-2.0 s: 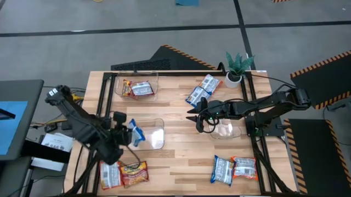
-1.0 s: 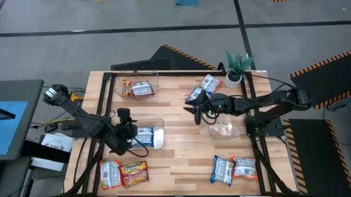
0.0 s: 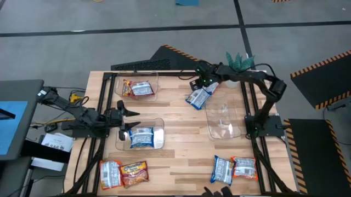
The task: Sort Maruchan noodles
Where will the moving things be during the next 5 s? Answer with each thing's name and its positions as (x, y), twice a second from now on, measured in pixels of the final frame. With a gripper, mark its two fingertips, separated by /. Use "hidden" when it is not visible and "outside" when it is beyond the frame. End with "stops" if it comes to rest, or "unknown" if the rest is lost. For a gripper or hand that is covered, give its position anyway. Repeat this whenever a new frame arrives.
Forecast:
blue noodle packet: (198, 97) (198, 97) (198, 97) (196, 93) (185, 91) (163, 111) (153, 133) (153, 137) stops
robot's right gripper: (196, 85)/(201, 84) (196, 88)/(200, 86) (196, 89)/(199, 87) (195, 86)/(195, 86) (183, 83)/(183, 83) (164, 105)/(164, 105) (151, 125)/(151, 124) (150, 127)/(151, 123) (176, 127)/(178, 119) (191, 131)/(193, 124) (202, 151)/(204, 147)

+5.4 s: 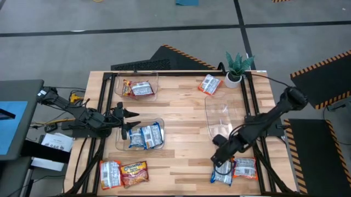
blue noodle packet: (222, 171) (219, 172) (217, 172) (205, 164) (177, 151) (154, 131) (152, 126) stops
robot's right gripper: (216, 161)/(221, 157) (216, 166)/(221, 162) (213, 162)/(213, 162) (195, 155)/(195, 155) (169, 143)/(169, 143) (147, 125)/(147, 125) (143, 126)/(144, 123) (158, 127)/(159, 118) (191, 120)/(195, 112) (200, 81)/(207, 78) (205, 81)/(212, 80)

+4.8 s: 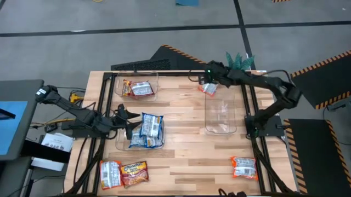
orange noodle packet: (210, 85) (210, 85) (210, 84) (211, 90) (212, 101) (214, 107) (215, 113) (217, 119) stops
orange noodle packet: (245, 167) (245, 167) (245, 167) (245, 167) (245, 167) (245, 167) (245, 167) (245, 167) (246, 167) (247, 167) (208, 156)
robot's right gripper: (205, 77)/(211, 76) (205, 84)/(212, 84) (209, 85)/(210, 85) (206, 76)/(207, 76) (216, 99)/(216, 99) (219, 109)/(221, 108) (217, 126)/(221, 123) (234, 161)/(239, 157) (238, 164)/(242, 160) (236, 163)/(236, 162) (205, 154)/(205, 154)

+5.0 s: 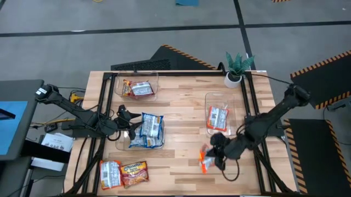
orange noodle packet: (207, 159) (213, 119) (218, 123) (220, 127) stops
robot's left gripper: (142, 115)/(145, 121) (142, 115)/(145, 121) (142, 115)/(145, 121) (142, 115)/(145, 121) (142, 115)/(145, 121) (148, 121)/(148, 128) (143, 151)/(138, 162) (120, 159)/(120, 170) (113, 160)/(114, 170) (112, 162)/(113, 173) (111, 160)/(112, 168)
robot's right gripper: (206, 156)/(206, 156) (210, 116)/(210, 116) (217, 121)/(217, 121) (218, 124)/(219, 122) (198, 109)/(199, 107) (193, 110)/(193, 108) (193, 110)/(193, 108) (193, 111)/(193, 109) (190, 113)/(191, 111) stops

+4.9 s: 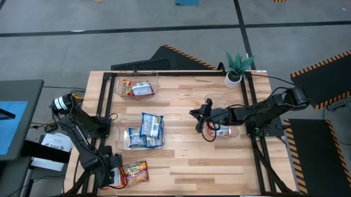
orange noodle packet: (112, 175) (111, 175) (120, 166) (132, 159) (133, 163) (134, 163) (134, 161) (135, 157) (142, 150) (153, 141) (161, 134)
robot's left gripper: (111, 160)/(112, 169) (112, 163)/(112, 163) (110, 163)/(110, 163) (126, 157)/(126, 157) (135, 154)/(135, 154) (135, 175)/(133, 181) (135, 163)/(134, 171) (136, 160)/(135, 166) (137, 164)/(137, 164) (145, 142)/(145, 142) (160, 131)/(160, 131)

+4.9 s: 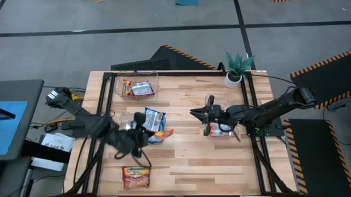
orange noodle packet: (161, 134) (159, 135) (157, 136) (156, 137) (156, 137) (156, 137) (156, 135) (156, 131) (156, 127) (173, 121) (191, 115)
robot's left gripper: (155, 133)/(155, 133) (174, 118)/(174, 118) (163, 134)/(163, 134) (158, 141)/(154, 153) (161, 137)/(160, 152) (163, 139)/(163, 153) (160, 133)/(161, 147) (158, 134)/(159, 142) (158, 130)/(158, 131) (169, 131)/(169, 132) (190, 117)/(190, 119)
robot's right gripper: (190, 113)/(190, 110) (199, 113)/(199, 110) (196, 113)/(196, 110) (196, 113)/(196, 111) (195, 114)/(196, 112) (195, 115)/(195, 113) (195, 116)/(195, 113) (195, 116)/(195, 113) (195, 116)/(195, 113) (197, 117)/(197, 114) (198, 117)/(199, 114)

